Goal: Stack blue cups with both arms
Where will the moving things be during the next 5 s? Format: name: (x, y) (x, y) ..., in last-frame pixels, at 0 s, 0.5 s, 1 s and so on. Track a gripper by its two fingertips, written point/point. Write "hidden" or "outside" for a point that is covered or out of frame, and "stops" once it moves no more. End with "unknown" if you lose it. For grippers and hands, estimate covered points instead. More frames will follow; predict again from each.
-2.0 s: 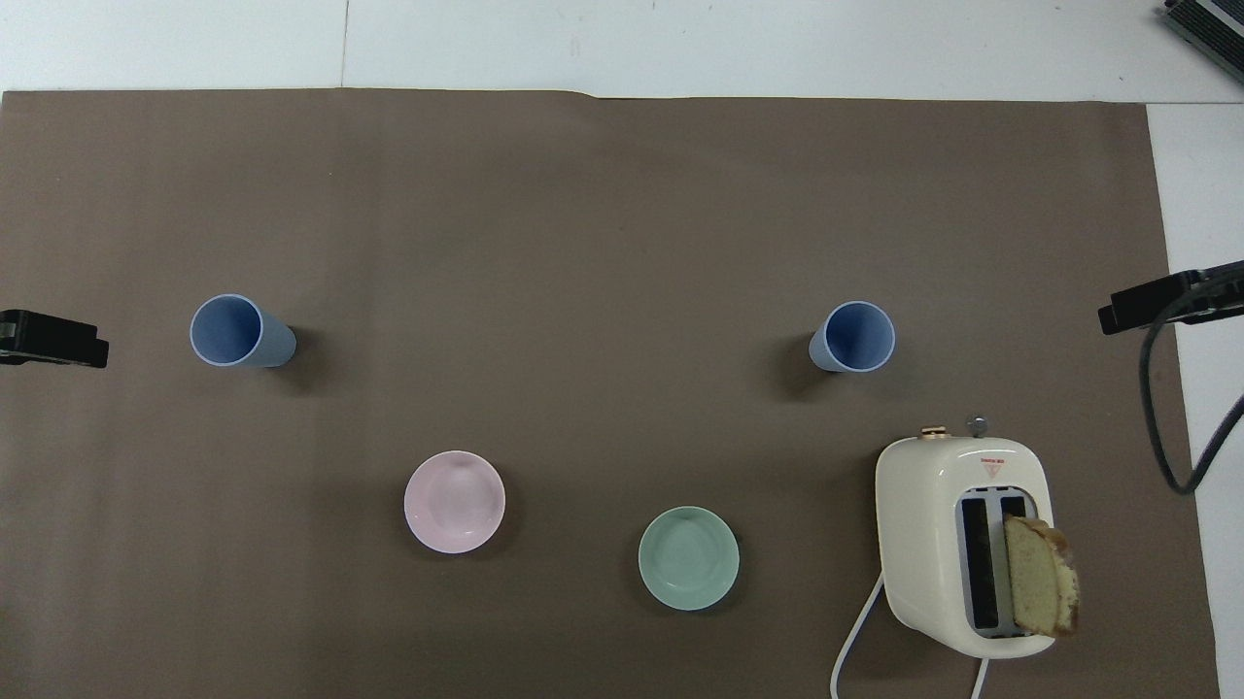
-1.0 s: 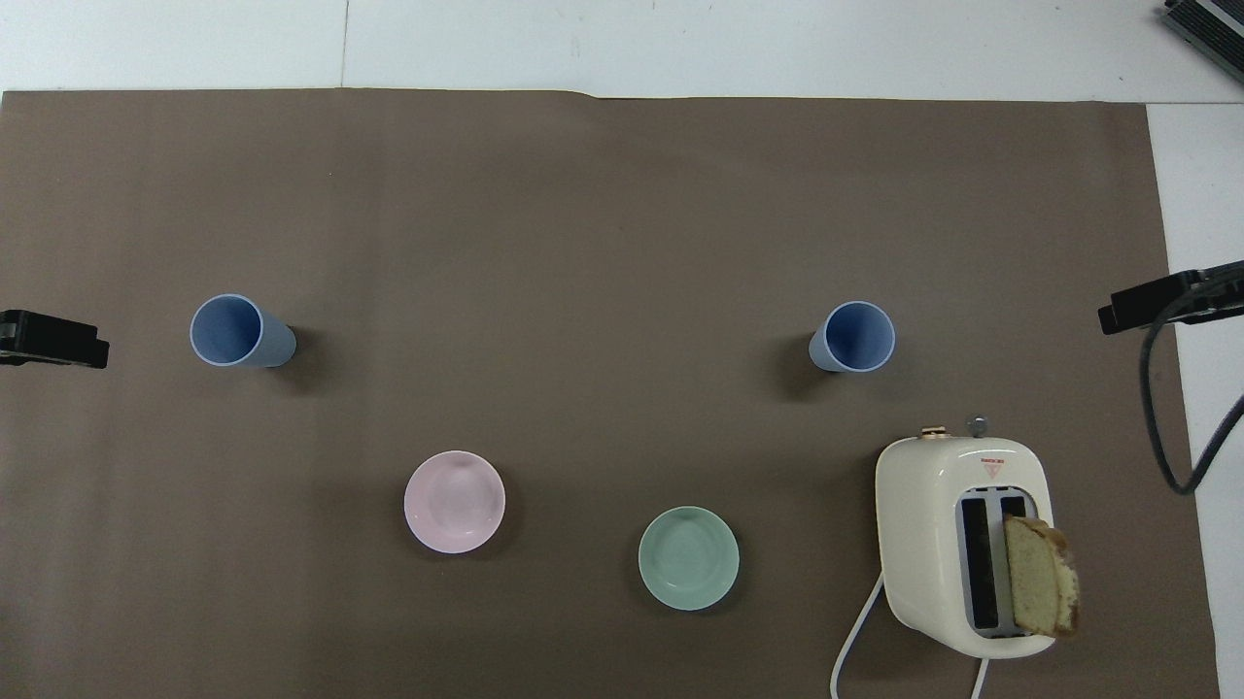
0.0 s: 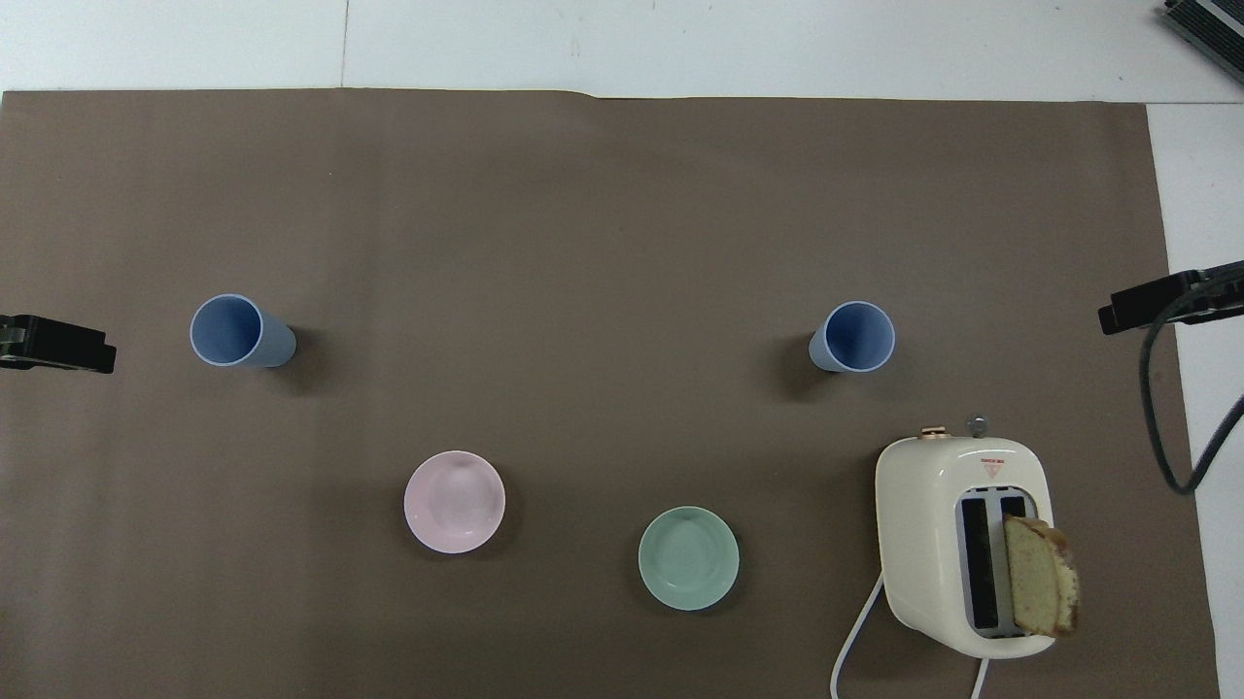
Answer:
blue cup: (239, 334) (239, 334) (239, 334) (239, 334) (240, 334) (250, 331) (295, 303) (436, 323) (516, 344) (540, 350) (538, 355)
robot's left gripper: (103, 360)/outside (144, 351)/(50, 341) (183, 341)/(102, 332) (226, 330)/(165, 323) (219, 331)/(196, 328) (211, 328)/(207, 327) (262, 298)/(258, 298) (431, 328)/(428, 328) (509, 348)/(506, 348) (508, 355)/(504, 356) (532, 329)/(470, 337)

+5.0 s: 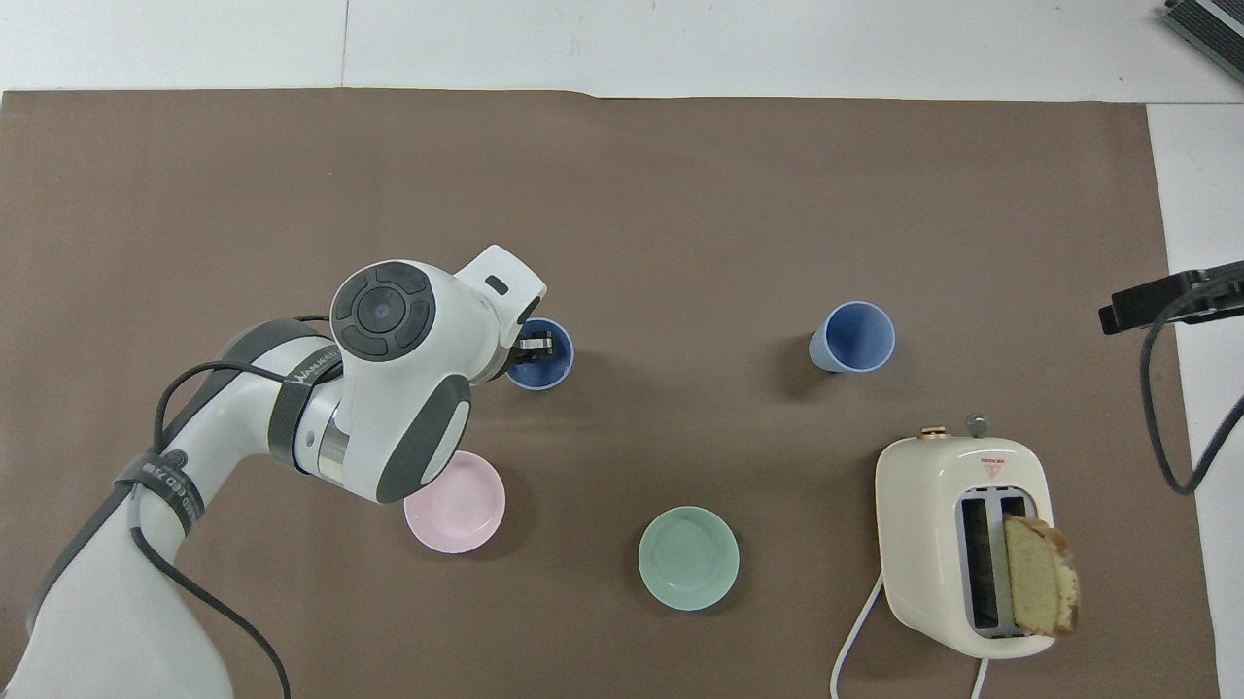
blue cup: (853, 338) (853, 338) (853, 338) (853, 338) (853, 338) (853, 327) (817, 306) (719, 296) (625, 302) (565, 308) (515, 334)
robot's left gripper: (532, 332)/(473, 338) (409, 299)/(325, 307) (248, 272)/(150, 270) (187, 295)/(83, 291) (163, 313)/(55, 309) (146, 314)/(38, 312) (141, 327)/(32, 325) stops
robot's right gripper: (1215, 305)/(1112, 319) (1174, 310)/(1075, 325) (1001, 296)/(919, 308) (936, 306)/(866, 316) (910, 331)/(866, 337) (885, 328)/(881, 329) (860, 297)/(856, 297) (740, 300)/(735, 300) (640, 312)/(635, 312) (579, 313)/(573, 313) (558, 335)/(553, 335)

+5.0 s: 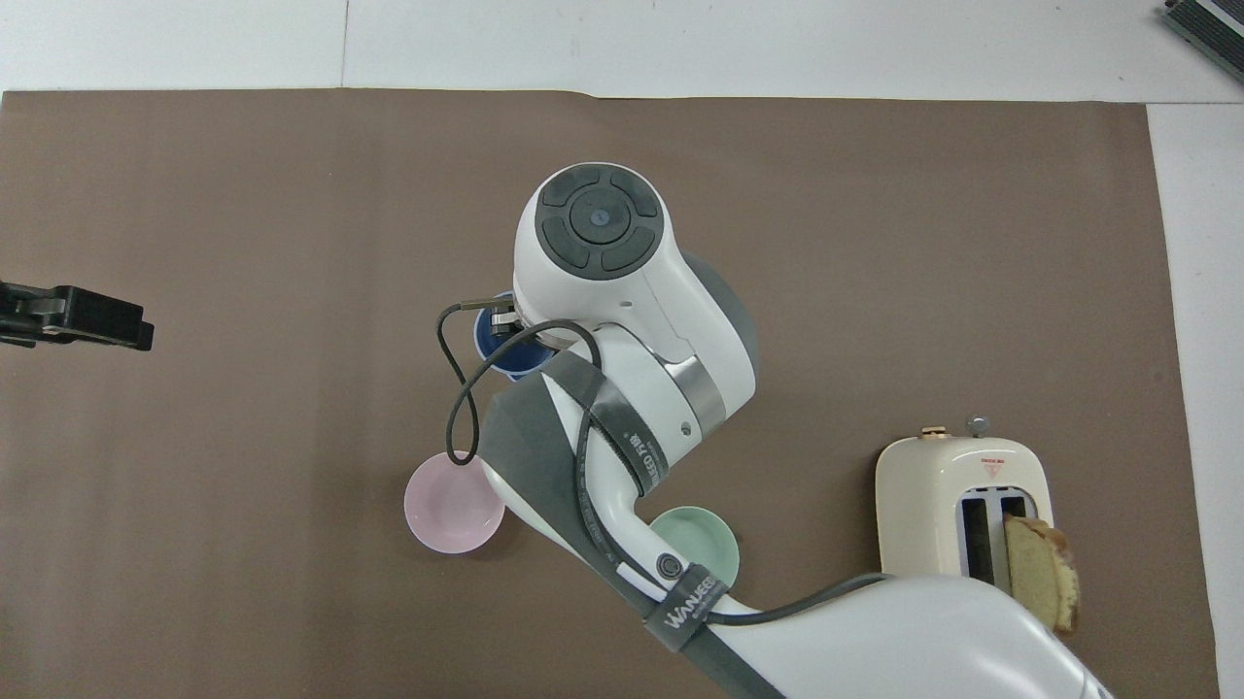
blue cup: (515, 334) (517, 336) (529, 334) (533, 333) (536, 346) stops
robot's right gripper: (558, 335)/(553, 335) (563, 339)/(558, 339) (574, 337)/(569, 337) (575, 335)/(570, 335) (586, 342)/(566, 342) (650, 323)/(570, 321) (820, 281)/(727, 283) (1058, 257)/(952, 259) (1172, 281)/(1069, 271) (1143, 304)/(1036, 297) (1139, 304)/(1032, 297)

